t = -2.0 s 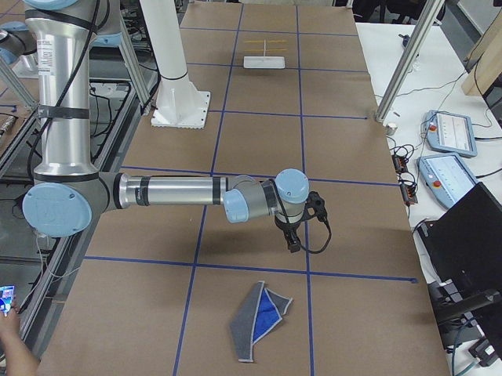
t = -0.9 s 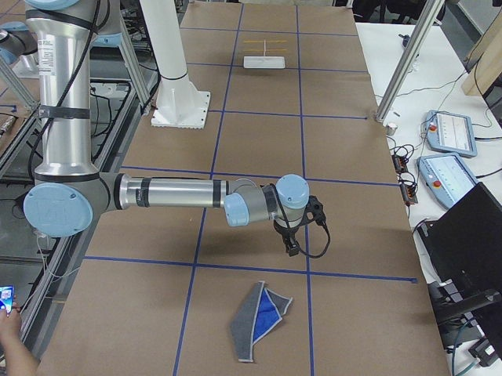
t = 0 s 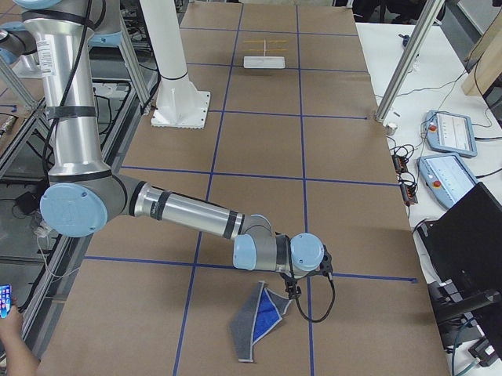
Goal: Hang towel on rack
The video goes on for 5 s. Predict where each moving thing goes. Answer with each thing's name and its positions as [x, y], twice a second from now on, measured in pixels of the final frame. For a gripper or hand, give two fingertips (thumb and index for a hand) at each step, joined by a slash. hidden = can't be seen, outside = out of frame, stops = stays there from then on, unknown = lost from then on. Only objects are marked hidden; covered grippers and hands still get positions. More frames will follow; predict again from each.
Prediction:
human hand: [13, 306]/[17, 307] [13, 307]/[17, 302] [14, 309]/[17, 298] [7, 309]/[19, 309] [5, 309]/[18, 311] [5, 309]/[18, 312] [4, 311]/[18, 312] [6, 308]/[20, 300] [8, 305]/[21, 290] [9, 303]/[27, 294] [15, 301]/[35, 294]
robot's right gripper: [281, 261]/[288, 288] [269, 254]/[275, 274] [257, 255]/[265, 271] [263, 257]/[273, 271] [257, 271]/[269, 285] [253, 279]/[265, 293] [251, 281]/[263, 294] [252, 286]/[258, 293] [252, 288]/[256, 292] [257, 286]/[257, 286] [263, 278]/[263, 278]

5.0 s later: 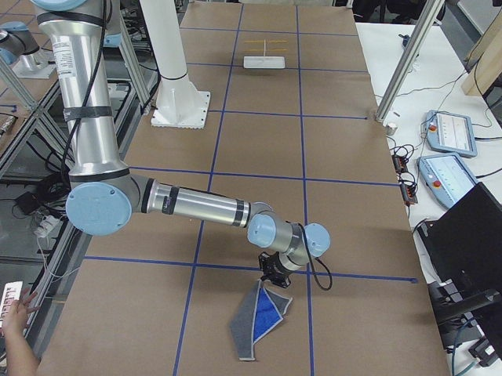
grey and blue towel: [257, 319] [257, 319] [258, 314] [261, 295] [265, 275] [269, 244] [276, 194] [282, 145] [286, 112] [286, 95] [287, 79]
human hand: [16, 301]/[35, 294] [12, 301]/[36, 301] [8, 302]/[31, 302] [9, 301]/[31, 302] [10, 301]/[31, 302] [10, 301]/[30, 303] [10, 301]/[28, 303] [10, 301]/[25, 304] stops
robot's left gripper: outside outside outside outside outside outside outside [300, 12]/[307, 13] [297, 30]/[309, 30] [290, 44]/[305, 44] [292, 51]/[308, 50]
robot's right gripper: [262, 278]/[262, 278] [253, 274]/[264, 286] [250, 275]/[260, 287] [252, 281]/[254, 284] [261, 271]/[261, 272] [278, 209]/[279, 210] [291, 141]/[291, 142] [289, 99]/[289, 99] [292, 74]/[292, 74] [291, 59]/[291, 59] [288, 48]/[288, 48]

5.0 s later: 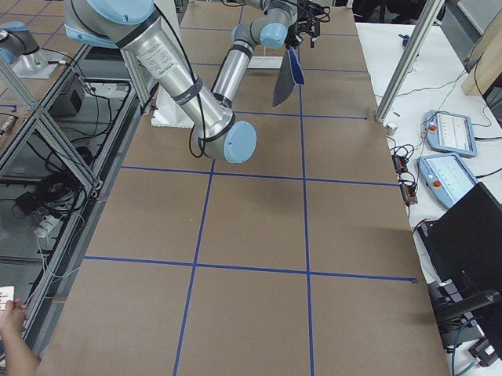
grey and blue towel: [287, 78] [287, 76] [286, 75] [285, 75] [285, 76] [280, 69] [275, 63] [270, 56] hidden hidden hidden
robot's left gripper: [292, 51]/[308, 50] [288, 56]/[304, 56] [281, 62]/[295, 63] [285, 65]/[289, 65] [287, 64]/[287, 64] [288, 61]/[288, 61] [285, 50]/[285, 50] [267, 40]/[268, 40] [270, 32]/[271, 32] [271, 28]/[272, 28] [272, 26]/[272, 26]
robot's right gripper: [288, 48]/[288, 48] [286, 43]/[286, 43] [287, 42]/[287, 42] [285, 43]/[285, 44] [279, 46]/[283, 47] [270, 46]/[287, 52] [275, 67]/[292, 75] [282, 85]/[295, 98] [284, 90]/[295, 104] [285, 91]/[295, 105] [287, 93]/[297, 108]

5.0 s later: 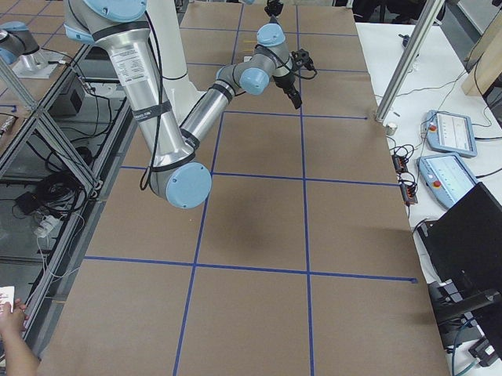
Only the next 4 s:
human hand: [7, 302]/[24, 304] [7, 303]/[27, 303] [7, 304]/[30, 302] [6, 305]/[32, 300] [5, 306]/[28, 298] [3, 307]/[24, 295] stops
robot's left gripper: [272, 26]/[272, 26] [272, 24]/[272, 24] [269, 24]/[276, 23] [270, 20]/[280, 18] [283, 6]/[287, 7] outside/[285, 7] [276, 3]/[275, 10] [273, 2]/[272, 7] [274, 1]/[273, 6]
robot's right gripper: [287, 94]/[297, 108] [290, 101]/[300, 115] [293, 107]/[303, 121] [299, 115]/[308, 130] [311, 150]/[319, 169] [303, 208]/[311, 231] [292, 228]/[299, 251] [290, 223]/[297, 246] [291, 214]/[299, 237]

